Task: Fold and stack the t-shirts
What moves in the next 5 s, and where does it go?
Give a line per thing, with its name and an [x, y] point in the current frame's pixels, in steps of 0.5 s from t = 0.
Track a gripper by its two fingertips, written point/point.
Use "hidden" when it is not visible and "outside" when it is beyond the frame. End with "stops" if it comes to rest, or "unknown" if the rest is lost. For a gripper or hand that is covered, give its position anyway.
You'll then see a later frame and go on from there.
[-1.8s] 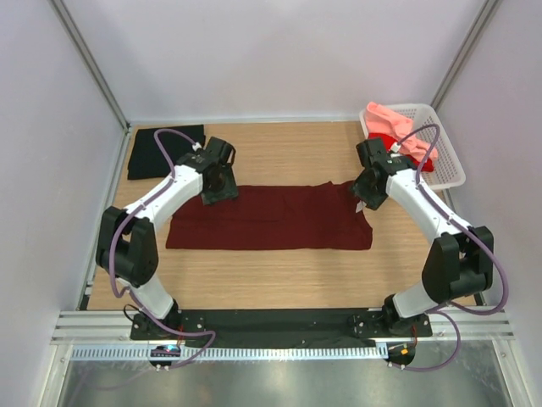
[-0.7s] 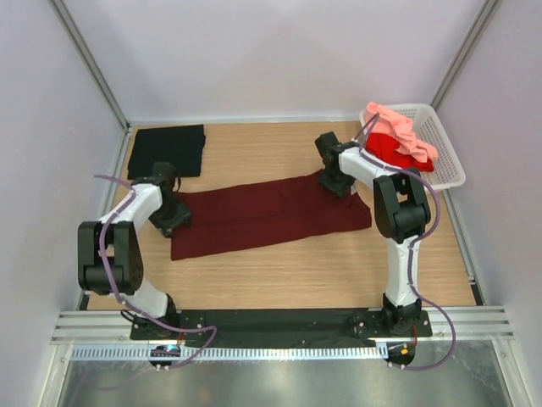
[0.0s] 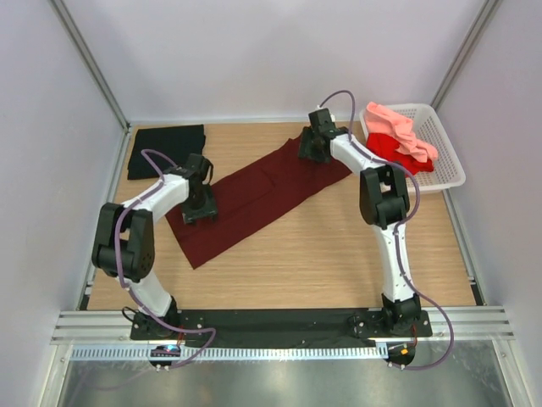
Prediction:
maroon t-shirt: [257, 195] [257, 195] [257, 195] [258, 196] [262, 201] [262, 201] [262, 201] [263, 201] [270, 203] stops
robot's left gripper: [197, 224]/[212, 220] [216, 228]/[228, 228] [230, 233]/[241, 237] [236, 236]/[238, 237] [256, 250]/[259, 250] [263, 237]/[275, 238] [229, 231]/[239, 231] [235, 252]/[244, 252] [263, 261]/[272, 260] [240, 216]/[253, 214] [220, 229]/[228, 229]
robot's right gripper: [300, 157]/[314, 160] [316, 141]/[334, 145] [324, 157]/[344, 161] [336, 155]/[357, 160] [346, 163]/[367, 171] [332, 166]/[348, 177] [318, 158]/[332, 167] [320, 164]/[335, 171] [322, 154]/[337, 157] [318, 150]/[336, 155] [308, 168]/[322, 175]

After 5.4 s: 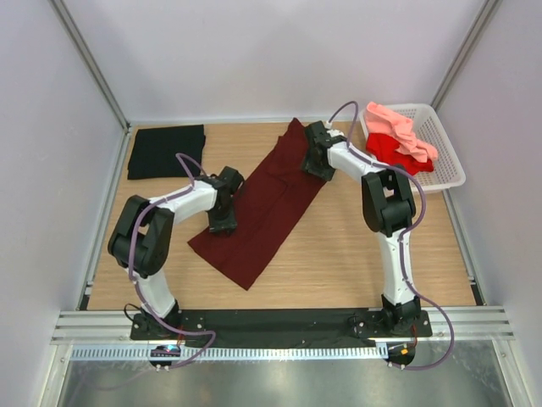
maroon t-shirt: [265, 206] [281, 212] [289, 214] [290, 213] [290, 213] [290, 213] [290, 213] [291, 215] stops
robot's left gripper: [221, 235]/[229, 234] [247, 259]/[255, 256] [258, 241]/[271, 239] [227, 269]/[240, 267] [229, 286]/[235, 284] [219, 275]/[232, 272] [222, 278]/[234, 276] [225, 277]/[238, 275] [235, 286]/[246, 284] [241, 286]/[241, 286] [238, 288]/[238, 288]
robot's right gripper: [309, 173]/[323, 178] [318, 169]/[334, 172] [314, 161]/[330, 161] [314, 193]/[331, 197] [315, 275]/[330, 279] [298, 289]/[312, 292] [299, 290]/[311, 294] [313, 295]/[313, 295] [316, 298]/[323, 300] [317, 304]/[321, 305] [320, 306]/[320, 306]

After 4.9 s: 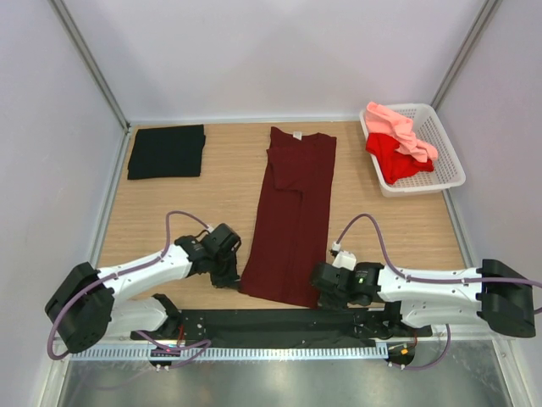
maroon t-shirt: [293, 217] [294, 216] [295, 204] [296, 193] [297, 188] [297, 183] [297, 180] [297, 176] [297, 176] [297, 177] [299, 184]
robot's left gripper: [239, 287]/[239, 287] [244, 287]/[244, 287] [260, 254]/[260, 254] [262, 204]/[262, 204] [264, 195]/[264, 195] [268, 178]/[268, 178] [265, 173]/[265, 173] [247, 171]/[255, 166] [256, 211]/[265, 208] [262, 213]/[266, 212] [264, 227]/[266, 226]
robot's right gripper: [319, 306]/[319, 306] [318, 299]/[318, 299] [321, 263]/[321, 263] [321, 220]/[321, 220] [325, 205]/[325, 205] [327, 194]/[327, 194] [327, 180]/[327, 180] [323, 171]/[335, 174] [324, 207]/[336, 210] [321, 221]/[331, 223] [333, 232]/[333, 232]

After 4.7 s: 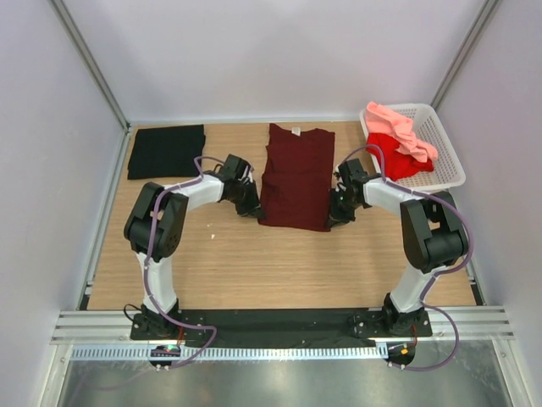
maroon t-shirt: [298, 178] [299, 189] stops
robot's left gripper: [265, 217]/[265, 217] [255, 223]/[265, 219] [261, 196]/[268, 195] [265, 188]/[272, 188] [272, 182]/[272, 182] [272, 181]/[272, 181] [276, 176]/[276, 176] [272, 172]/[276, 172] [238, 182]/[248, 181] [256, 222]/[264, 221] [259, 226]/[266, 226]
robot's right gripper: [327, 226]/[328, 226] [337, 235]/[344, 236] [321, 222]/[325, 222] [295, 221]/[298, 221] [279, 234]/[283, 233] [269, 235]/[274, 233] [270, 235]/[275, 234] [268, 234]/[273, 233] [271, 225]/[277, 225] [323, 228]/[330, 229] [328, 238]/[334, 239]

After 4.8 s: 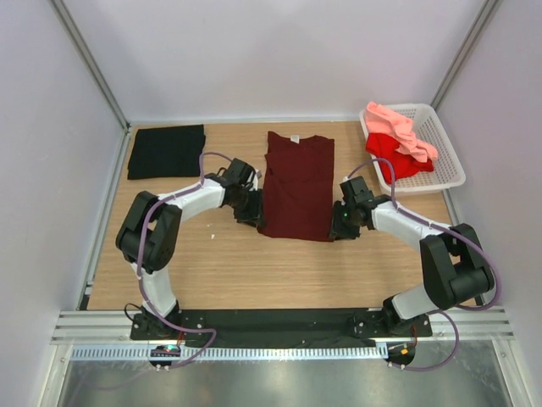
robot's left gripper: [257, 225]/[265, 225] [262, 228]/[263, 228] [255, 224]/[255, 224] [246, 222]/[249, 222] [251, 235]/[257, 235] [247, 229]/[258, 228] [261, 233]/[261, 233] [253, 240]/[260, 239] [252, 200]/[261, 197] [261, 196]/[269, 194] [263, 194]/[263, 194]
robot's right gripper: [328, 237]/[335, 238] [328, 238]/[332, 239] [330, 237]/[330, 237] [332, 237]/[332, 237] [333, 238]/[333, 238] [335, 239]/[335, 239] [335, 241]/[335, 241] [335, 243]/[343, 245] [332, 199]/[339, 201] [329, 193]/[335, 195] [333, 195]/[333, 195]

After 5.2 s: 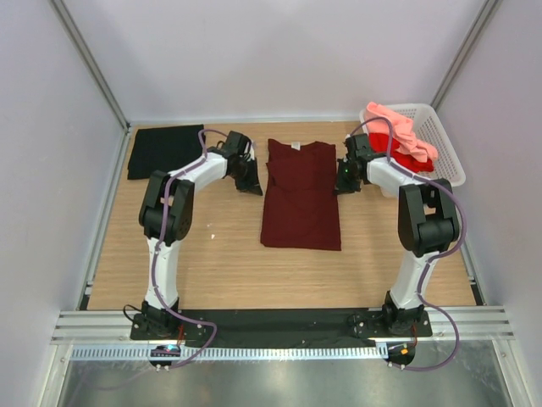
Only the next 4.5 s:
robot's left gripper: [262, 193]/[262, 193] [263, 193]/[269, 191] [264, 198]/[270, 197] [269, 199]/[269, 199] [268, 199]/[269, 198] [252, 207]/[261, 204] [261, 239]/[271, 236] [265, 239]/[268, 238] [266, 238]/[267, 238] [267, 234]/[267, 234]
robot's right gripper: [336, 193]/[336, 193] [336, 192]/[336, 192] [336, 192]/[336, 192] [339, 192]/[339, 192] [341, 190]/[343, 190] [341, 212]/[354, 217] [340, 245]/[350, 250] [339, 246]/[347, 249] [343, 246]/[343, 246] [350, 242]/[350, 242]

